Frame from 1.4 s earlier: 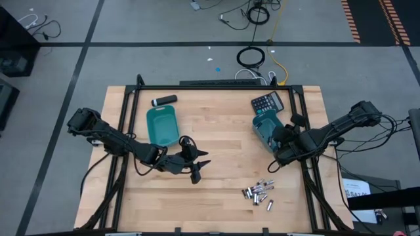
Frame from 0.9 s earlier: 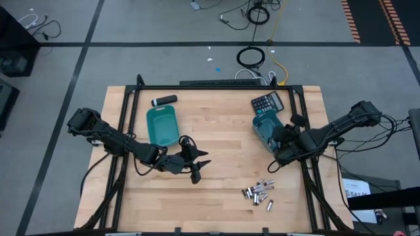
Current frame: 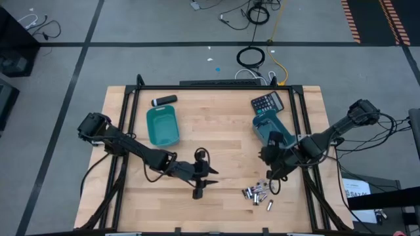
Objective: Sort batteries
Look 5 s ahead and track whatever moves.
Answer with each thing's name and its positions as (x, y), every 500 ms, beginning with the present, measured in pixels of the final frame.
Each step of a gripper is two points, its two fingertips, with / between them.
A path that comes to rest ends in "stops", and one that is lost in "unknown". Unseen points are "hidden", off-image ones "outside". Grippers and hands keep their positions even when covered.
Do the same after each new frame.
robot's left gripper: (219, 173)/(219, 181) (226, 172)/(225, 181) (223, 165)/(224, 173) (220, 172)/(221, 180) (221, 170)/(221, 178) (219, 170)/(218, 177) (213, 175)/(213, 182) (212, 176)/(212, 184) (212, 176)/(212, 184) (211, 176)/(211, 184) (208, 179)/(208, 187)
robot's right gripper: (258, 156)/(258, 154) (255, 173)/(255, 171) (246, 193)/(246, 191) (244, 196)/(245, 191) (240, 199)/(244, 193) (239, 199)/(244, 194) (240, 198)/(245, 193) (240, 197)/(245, 192) (240, 197)/(245, 192) (242, 194)/(242, 194) (241, 192)/(241, 192)

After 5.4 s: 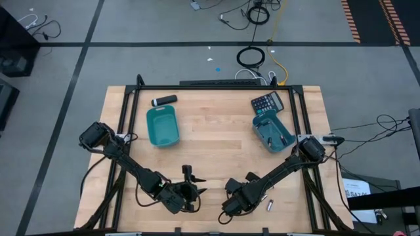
robot's left gripper: (206, 181)/(207, 189) (205, 185)/(205, 193) (204, 184)/(205, 193) (204, 184)/(205, 193) (205, 184)/(206, 193) (207, 175)/(209, 183) (217, 151)/(220, 159) (221, 153)/(223, 161) (225, 160)/(226, 169) (232, 170)/(232, 178) (244, 183)/(242, 191)
robot's right gripper: (241, 194)/(242, 193) (241, 195)/(241, 195) (243, 194)/(243, 194) (243, 190)/(243, 190) (246, 172)/(246, 172) (263, 146)/(263, 146) (277, 132)/(278, 131) (272, 132)/(276, 126) (260, 152)/(263, 146) (261, 161)/(264, 156) (264, 161)/(266, 155)

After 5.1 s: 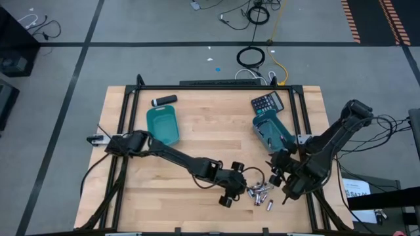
green plastic tray: (163, 126) (163, 126) (163, 126) (163, 126) (163, 126) (163, 126) (164, 128) (167, 133) (176, 139) stops
robot's left gripper: (245, 186)/(243, 193) (251, 190)/(248, 198) (242, 169)/(241, 176) (207, 154)/(208, 161) (181, 139)/(185, 146) (172, 139)/(176, 145) (172, 140)/(176, 145) (181, 149)/(185, 155) (196, 150)/(199, 155) (200, 149)/(203, 154) (194, 151)/(198, 156)
robot's right gripper: (266, 161)/(269, 155) (269, 159)/(272, 153) (269, 159)/(272, 153) (270, 162)/(272, 156) (269, 164)/(271, 158) (270, 168)/(272, 162) (272, 171)/(273, 164) stops

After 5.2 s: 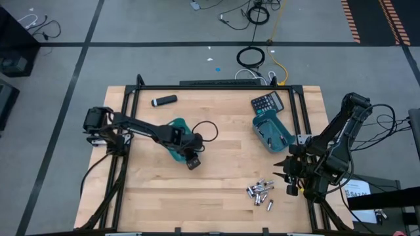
green plastic tray: (178, 140) (180, 140) (182, 139) (192, 137) (200, 135) stops
robot's left gripper: (194, 154)/(196, 159) (198, 155)/(199, 161) (197, 154)/(196, 161) (205, 152)/(201, 158) (210, 154)/(206, 160) (215, 158)/(215, 166) (233, 178)/(232, 186) (248, 189)/(246, 197) (254, 187)/(251, 195) (253, 188)/(248, 198) (251, 189)/(245, 198)
robot's right gripper: (273, 173)/(274, 166) (273, 172)/(274, 165) (273, 172)/(274, 165) (273, 171)/(274, 164) (271, 169)/(273, 163) (264, 178)/(266, 171) (270, 173)/(272, 167) (274, 168)/(277, 162) stops

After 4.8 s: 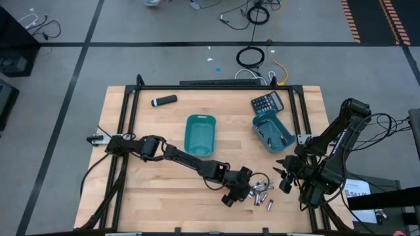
silver battery: (260, 183) (260, 183) (260, 183) (260, 183) (260, 182) (260, 182) (260, 181) (260, 180) (261, 177) stops
robot's left gripper: (250, 189)/(244, 198) (251, 190)/(245, 199) (252, 188)/(246, 197) (250, 185)/(245, 195) (248, 185)/(245, 193) (254, 192)/(250, 200) (253, 186)/(249, 194) (251, 184)/(249, 189) (250, 182)/(248, 186) (253, 179)/(251, 183) (251, 173)/(249, 181)
robot's right gripper: (273, 167)/(276, 162) (273, 167)/(276, 161) (269, 162)/(272, 156) (267, 160)/(270, 154) (267, 161)/(270, 155) stops

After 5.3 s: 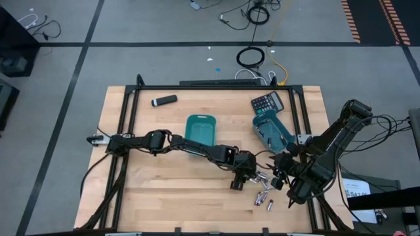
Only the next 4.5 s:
robot's left gripper: (248, 171)/(246, 179) (244, 169)/(242, 177) (244, 177)/(243, 185) (254, 179)/(252, 188) (253, 181)/(250, 189) (253, 177)/(251, 185) (252, 176)/(249, 184) (248, 181)/(248, 182) (244, 177)/(243, 178) (236, 163)/(236, 164)
robot's right gripper: (266, 163)/(269, 157) (267, 165)/(269, 159) (267, 165)/(269, 159) (266, 166)/(269, 160) (266, 166)/(269, 160) (266, 166)/(269, 160) (266, 166)/(269, 160) (266, 165)/(269, 160) (268, 164)/(271, 158) (274, 172)/(276, 166)

